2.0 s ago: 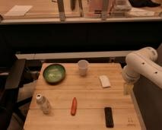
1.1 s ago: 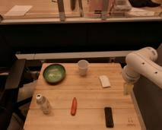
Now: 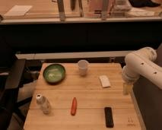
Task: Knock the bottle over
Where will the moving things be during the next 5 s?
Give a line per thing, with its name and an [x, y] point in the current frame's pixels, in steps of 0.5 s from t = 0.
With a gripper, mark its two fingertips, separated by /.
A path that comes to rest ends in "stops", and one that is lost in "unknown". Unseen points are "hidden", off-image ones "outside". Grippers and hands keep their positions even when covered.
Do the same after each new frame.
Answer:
robot's right gripper: [125, 93]/[119, 75] [114, 92]/[109, 74] [106, 92]/[99, 74] [99, 92]/[91, 74] [91, 92]/[83, 75] [88, 93]/[78, 76] [83, 94]/[73, 78] [78, 95]/[66, 79] [75, 95]/[62, 80] [73, 95]/[60, 81] [72, 94]/[58, 82]

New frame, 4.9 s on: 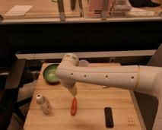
robot's right gripper: [73, 95]/[59, 81] [72, 94]/[57, 82] [71, 94]/[56, 82] [69, 94]/[54, 82] [68, 94]/[53, 83] [67, 93]/[52, 83] [66, 93]/[51, 83] [64, 92]/[52, 85] [59, 90]/[55, 87] [55, 89]/[53, 89] [51, 90]/[50, 90]

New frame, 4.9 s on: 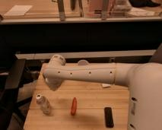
robot's right gripper: [52, 90]/[51, 90] [49, 92]/[48, 91] [46, 94]/[45, 93] [43, 96]/[42, 95] [42, 96]/[41, 96] [41, 96]/[40, 96] [40, 96]/[38, 96] [39, 96]/[38, 96] [38, 96]/[37, 96] [37, 96]/[36, 96] [36, 96]/[35, 96]

